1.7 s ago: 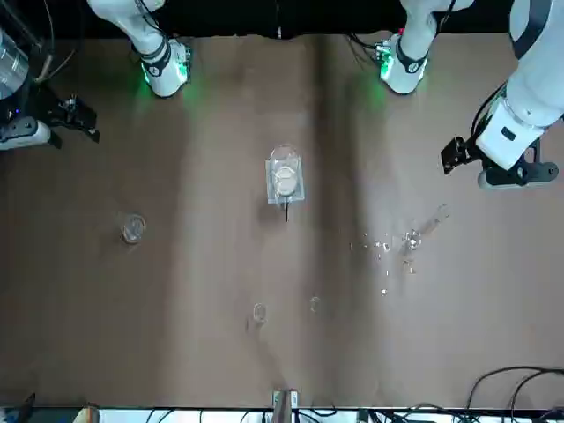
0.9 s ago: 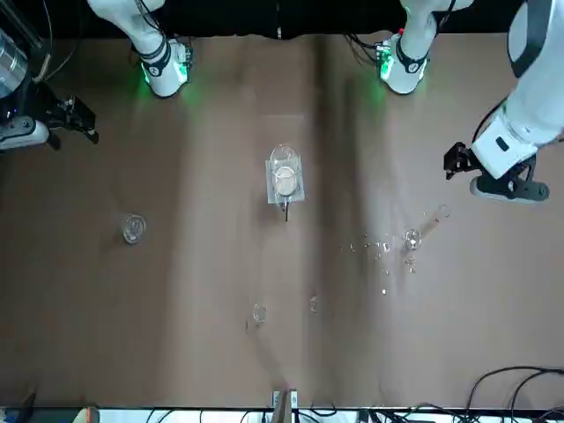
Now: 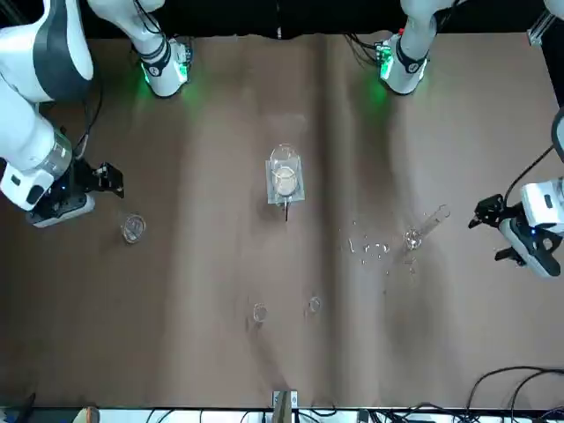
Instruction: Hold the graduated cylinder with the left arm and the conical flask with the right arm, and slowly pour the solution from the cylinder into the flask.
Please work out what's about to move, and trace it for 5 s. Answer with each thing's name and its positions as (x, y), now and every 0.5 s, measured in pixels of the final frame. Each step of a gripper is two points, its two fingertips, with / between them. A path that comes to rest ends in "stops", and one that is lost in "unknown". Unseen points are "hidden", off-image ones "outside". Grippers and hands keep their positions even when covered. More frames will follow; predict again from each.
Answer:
left gripper: (122, 197)/(88, 199) (107, 186)/(80, 202) (92, 175)/(72, 205) (78, 164)/(65, 208) (73, 157)/(68, 201) (94, 175)/(93, 213) (104, 184)/(103, 220) (108, 190)/(105, 224) (111, 195)/(106, 229) (116, 196)/(111, 230) (120, 197)/(115, 229)
right gripper: (469, 226)/(495, 259) (464, 226)/(482, 261) (459, 226)/(469, 262) (454, 225)/(457, 263) (449, 221)/(451, 258) (441, 214)/(437, 253) (434, 212)/(430, 248) (429, 214)/(426, 243) (423, 215)/(422, 238) (423, 218)/(422, 234) (415, 217)/(413, 231)

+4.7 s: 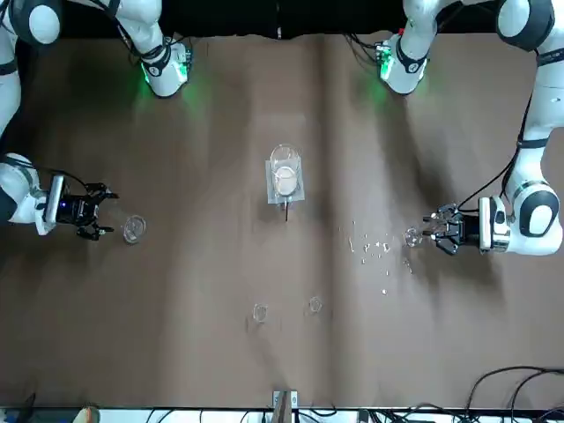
clear graduated cylinder: (427, 226) (411, 223) (395, 221) (375, 216) (349, 204) (331, 191) (328, 187) stops
left gripper: (119, 197)/(114, 230) (121, 197)/(116, 229) (124, 197)/(119, 228) (127, 197)/(122, 227) (129, 199)/(125, 227) (128, 201)/(126, 226) (128, 204)/(125, 226) (127, 207)/(124, 225) (125, 209)/(123, 225) stops
right gripper: (423, 219)/(422, 233) (407, 215)/(405, 229) (391, 210)/(388, 225) (372, 202)/(367, 217) (348, 189)/(340, 204) (329, 180)/(321, 194) (324, 178)/(320, 193) (319, 175)/(318, 191) stops

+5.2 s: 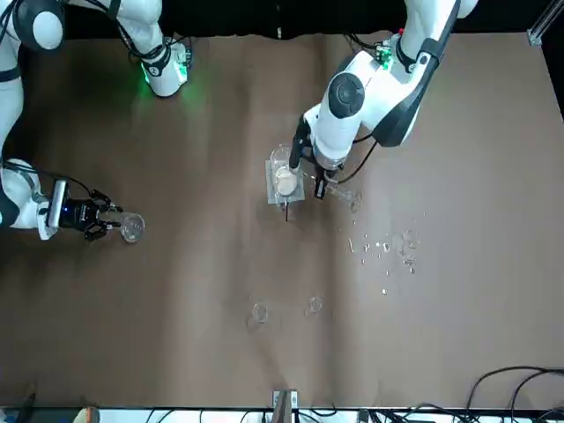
clear conical flask: (129, 226) (127, 228) (125, 230) (118, 232) (116, 233) (120, 234) (125, 235) (128, 235) (132, 237) stops
left gripper: (123, 210)/(121, 225) (121, 212)/(119, 227) (118, 214)/(117, 229) (114, 214)/(114, 231) (114, 214)/(114, 232) (119, 215)/(120, 233) (124, 216)/(125, 234) (128, 216)/(129, 234) (134, 218)/(134, 237) stops
right gripper: (316, 174)/(318, 196) (316, 174)/(316, 195) (316, 174)/(314, 194) (316, 174)/(312, 193) (315, 173)/(310, 191) (314, 172)/(310, 189) (313, 171)/(309, 187) (312, 169)/(307, 185) stops

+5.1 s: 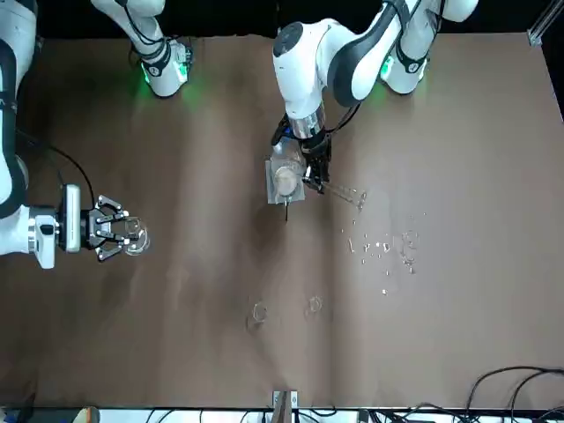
clear graduated cylinder: (329, 186) (329, 184) (330, 181) (329, 180) (336, 185) (370, 219) (386, 229) (400, 236) (405, 232) stops
clear conical flask: (136, 236) (136, 230) (139, 226) (143, 224) (144, 222) (149, 207) (187, 187) (224, 167) (228, 166) (232, 166) (238, 166)
left gripper: (138, 219)/(138, 238) (140, 212)/(141, 232) (143, 208)/(145, 228) (149, 206)/(150, 226) (152, 204)/(152, 226) (162, 190)/(163, 212) (200, 174)/(201, 193) (237, 158)/(238, 175) (243, 155)/(244, 175) (248, 153)/(250, 172) (255, 149)/(256, 167)
right gripper: (311, 168)/(305, 182) (312, 168)/(306, 182) (315, 169)/(311, 185) (322, 172)/(321, 190) (334, 182)/(332, 202) (358, 202)/(352, 220) (381, 213)/(377, 229) (403, 222)/(400, 236) stops

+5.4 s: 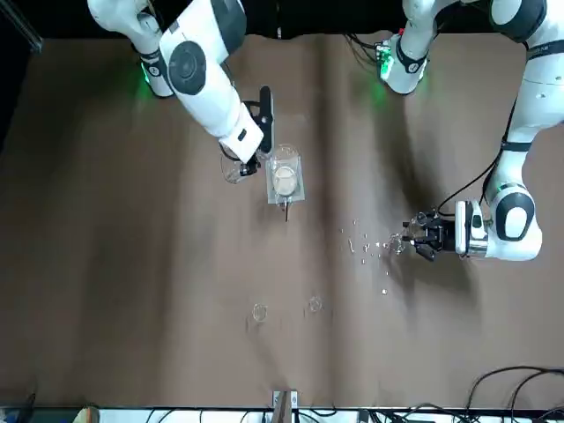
clear conical flask: (241, 166) (243, 165) (244, 165) (249, 165) (253, 167) stops
left gripper: (258, 148)/(259, 167) (261, 149)/(261, 167) (263, 148)/(262, 167) (267, 149)/(267, 166) (273, 151)/(272, 167) (277, 152)/(271, 168) (279, 153)/(269, 168) (282, 154)/(270, 169) (285, 157)/(271, 173) stops
right gripper: (403, 225)/(402, 239) (418, 217)/(415, 253) (448, 220)/(449, 260) (432, 205)/(431, 247) (401, 194)/(403, 238) (387, 190)/(404, 232) (392, 185)/(421, 213) (409, 180)/(443, 188) (432, 182)/(465, 183) (437, 182)/(471, 182) (457, 171)/(493, 171)

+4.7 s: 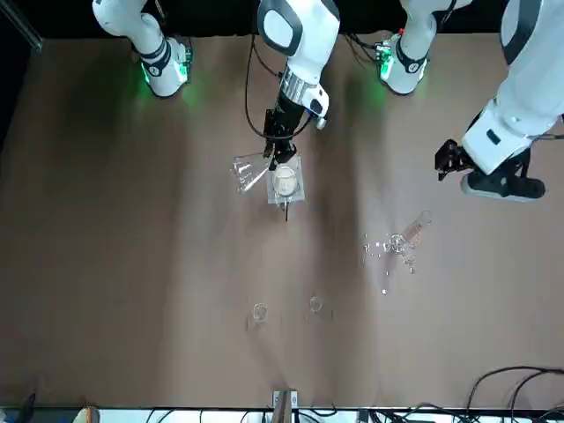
clear conical flask: (254, 170) (253, 172) (253, 172) (252, 173) (252, 174) (251, 174) (252, 177) (244, 182) (229, 189) (198, 210) (168, 230)
left gripper: (287, 156)/(271, 171) (287, 157)/(271, 173) (287, 158)/(271, 174) (287, 158)/(271, 174) (287, 159)/(271, 174) (285, 160)/(269, 176) (284, 164)/(271, 178) (271, 168)/(264, 182) (252, 173)/(251, 189) (216, 191)/(216, 209) (180, 209)/(181, 228)
right gripper: (440, 181)/(474, 181) (471, 162)/(510, 162) (470, 162)/(510, 161) (469, 160)/(508, 158) (467, 156)/(506, 155) (468, 156)/(507, 155) (469, 156)/(508, 155) (466, 155)/(505, 155) (463, 154)/(502, 154) (464, 151)/(503, 150) (465, 148)/(504, 146)

